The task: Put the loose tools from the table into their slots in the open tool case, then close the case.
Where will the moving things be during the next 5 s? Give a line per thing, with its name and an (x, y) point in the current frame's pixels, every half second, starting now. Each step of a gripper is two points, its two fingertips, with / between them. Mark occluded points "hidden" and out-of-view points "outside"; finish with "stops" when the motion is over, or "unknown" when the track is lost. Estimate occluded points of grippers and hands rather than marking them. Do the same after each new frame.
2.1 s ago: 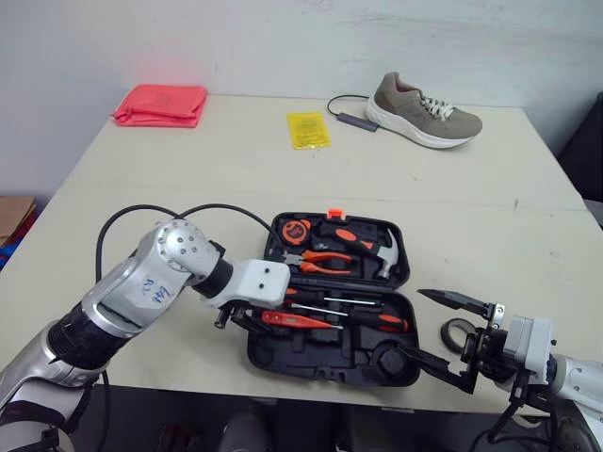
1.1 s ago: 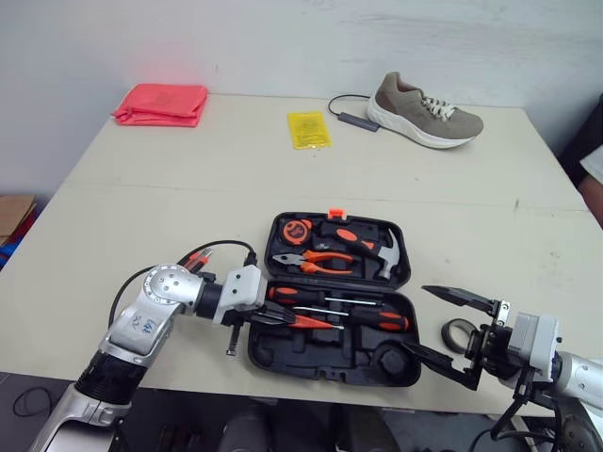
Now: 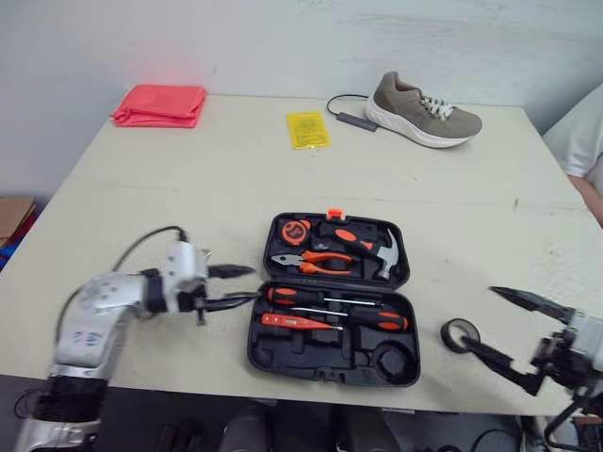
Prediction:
orange and black utility knife: (171, 287) (166, 287) (166, 287) (166, 287) (171, 285) (168, 283) (231, 270) (306, 337) (313, 349) (316, 353) (316, 354)
left gripper: (256, 270)/(255, 298) (51, 257)/(88, 285) (59, 264)/(94, 292) (133, 268)/(160, 296) (157, 276)/(186, 299) (162, 283)/(178, 295) (229, 266)/(233, 291) (294, 328)/(287, 354) (299, 340)/(293, 362) (302, 343)/(297, 365) (311, 333)/(303, 366)
right gripper: (488, 288)/(461, 338) outside (567, 349)/(546, 414) (480, 258)/(449, 309) (415, 276)/(393, 337) (414, 282)/(395, 344) (427, 288)/(405, 346) (440, 314)/(423, 372) (450, 321)/(432, 379) (453, 327)/(434, 385) (452, 326)/(434, 384)

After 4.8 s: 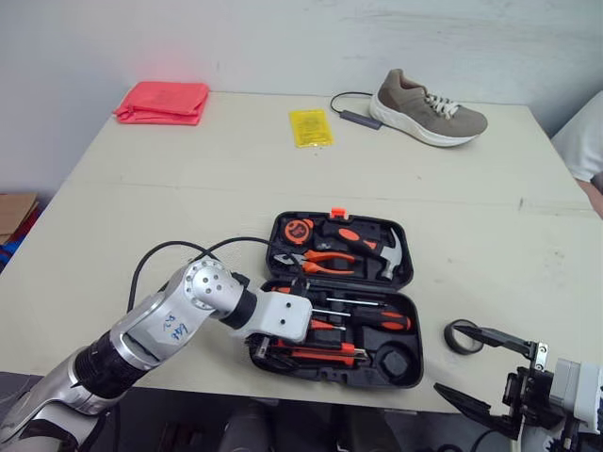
left gripper: (303, 342)/(300, 367) (322, 319)/(307, 365) (322, 341)/(315, 358) (322, 348)/(319, 353) (324, 348)/(321, 353) (310, 315)/(308, 322) (202, 264)/(216, 287) (99, 257)/(130, 285) (171, 241)/(194, 277) (281, 257)/(282, 312) (302, 274)/(301, 333)
right gripper: (453, 327)/(434, 385) (451, 324)/(432, 381) (453, 326)/(434, 383) (453, 328)/(433, 383) (458, 330)/(435, 383) (495, 342)/(466, 392) outside outside (585, 378)/(562, 438) (486, 318)/(464, 367) (468, 334)/(452, 380)

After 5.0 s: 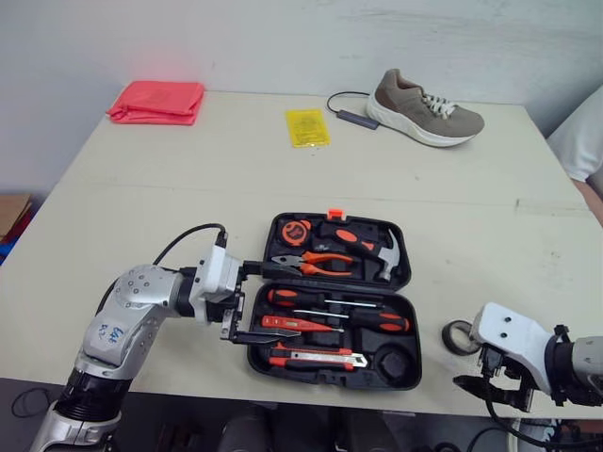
black tape roll: (462, 338) (464, 339) (453, 327) (439, 331) (420, 345) (402, 360) stops
left gripper: (302, 274)/(301, 333) (305, 276)/(304, 337) (303, 281)/(300, 342) (303, 284)/(299, 346) (303, 286)/(299, 348) (303, 287)/(299, 349) (303, 287)/(299, 349) (301, 287)/(297, 348) (297, 286)/(294, 348) (295, 286)/(292, 346) (291, 287)/(287, 342)
right gripper: (468, 334)/(452, 380) (464, 343)/(456, 362) (453, 333)/(447, 346) (438, 337)/(432, 349) (420, 350)/(415, 363) (402, 363)/(398, 378) (397, 359)/(402, 398) (398, 342)/(406, 396) (380, 326)/(381, 371) (368, 361)/(366, 373) (382, 364)/(381, 370)

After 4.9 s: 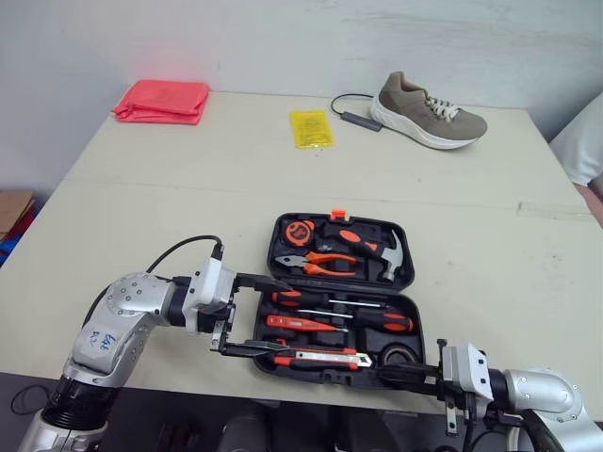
black plastic tool case: (337, 301) (337, 301) (337, 301) (341, 291) (347, 278) (347, 278) (344, 276) (343, 274) (346, 272) (350, 252) (353, 229)
orange and black utility knife: (318, 359) (318, 358) (317, 357) (321, 345) (326, 330) (325, 329) (323, 328) (322, 327) (325, 325) (326, 302) (321, 285)
black tape roll: (399, 362) (399, 362) (398, 363) (401, 351) (404, 336) (403, 336) (402, 335) (400, 333) (403, 331) (407, 311) (395, 295)
left gripper: (293, 288)/(289, 347) (282, 284)/(279, 319) (271, 280)/(269, 291) (277, 271)/(275, 277) (287, 260)/(285, 266) (236, 224)/(253, 250) (277, 226)/(280, 232) (285, 231)/(287, 236) (285, 226)/(286, 232) (286, 214)/(288, 219) (279, 195)/(284, 201)
right gripper: (378, 370)/(377, 377) (398, 338)/(397, 343) (419, 305)/(417, 310) (415, 287)/(414, 293) (405, 273)/(404, 280) (462, 262)/(440, 279) (413, 234)/(410, 241) (405, 239)/(403, 246) (407, 241)/(405, 248) (408, 231)/(406, 236) (420, 217)/(416, 222)

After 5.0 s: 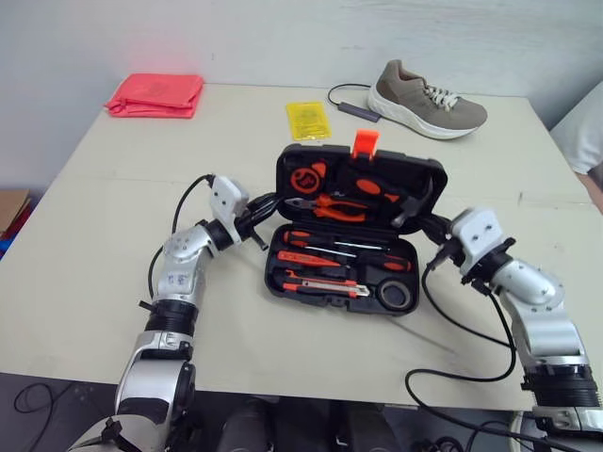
black plastic tool case: (353, 229) (347, 263) (346, 278) (348, 278) (349, 275) stops
left gripper: (279, 195)/(284, 201) (214, 220)/(229, 238) (216, 219)/(228, 234) (257, 209)/(259, 213) (272, 228)/(273, 233) (287, 248)/(287, 253) (307, 246)/(308, 251) (335, 247)/(337, 252) (382, 257)/(384, 263) (379, 254)/(380, 260) (375, 255)/(377, 261)
right gripper: (420, 217)/(416, 222) (457, 262)/(442, 279) (454, 296)/(443, 311) (429, 316)/(427, 321) (415, 303)/(413, 308) (401, 291)/(399, 296) (420, 284)/(418, 289) (427, 277)/(424, 282) (393, 275)/(391, 281) (396, 292)/(394, 296) (390, 298)/(388, 302)

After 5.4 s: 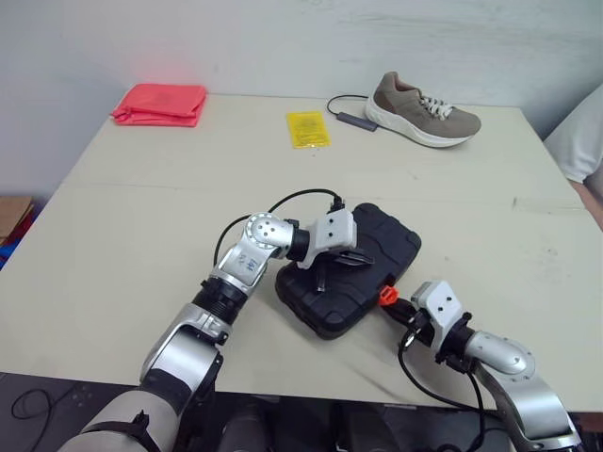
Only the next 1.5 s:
left gripper: (372, 257)/(374, 263) (368, 257)/(369, 263) (367, 260)/(368, 266) (361, 248)/(364, 258)
right gripper: (383, 300)/(382, 305) (378, 298)/(376, 302) (381, 284)/(379, 289) (409, 279)/(404, 287)

